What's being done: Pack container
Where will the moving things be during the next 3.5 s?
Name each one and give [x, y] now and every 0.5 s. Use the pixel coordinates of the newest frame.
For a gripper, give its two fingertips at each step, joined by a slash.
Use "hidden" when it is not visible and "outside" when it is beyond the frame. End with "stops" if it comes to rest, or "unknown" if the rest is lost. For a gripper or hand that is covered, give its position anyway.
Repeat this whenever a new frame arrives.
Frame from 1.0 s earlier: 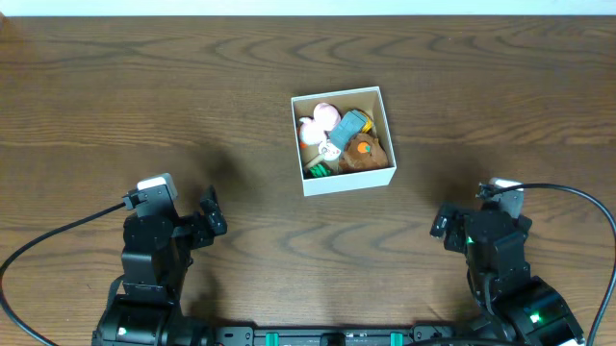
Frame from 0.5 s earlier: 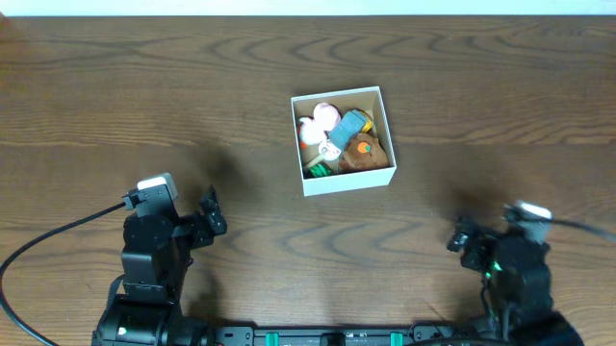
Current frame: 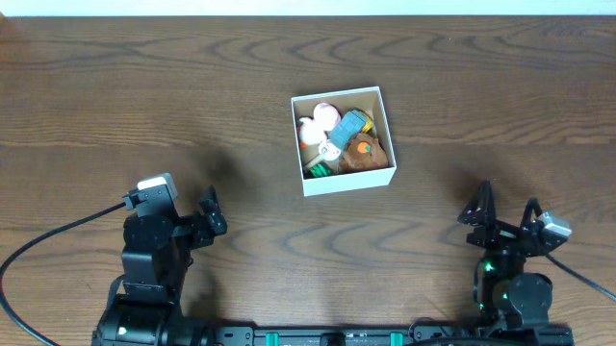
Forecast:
robot's left gripper: [160, 201]/[211, 189] [161, 201]/[211, 189] [161, 201]/[211, 189] [159, 213]/[209, 200] [154, 211]/[203, 200] [152, 198]/[204, 192] stops
robot's right gripper: [486, 181]/[531, 198] [464, 189]/[518, 196] stops

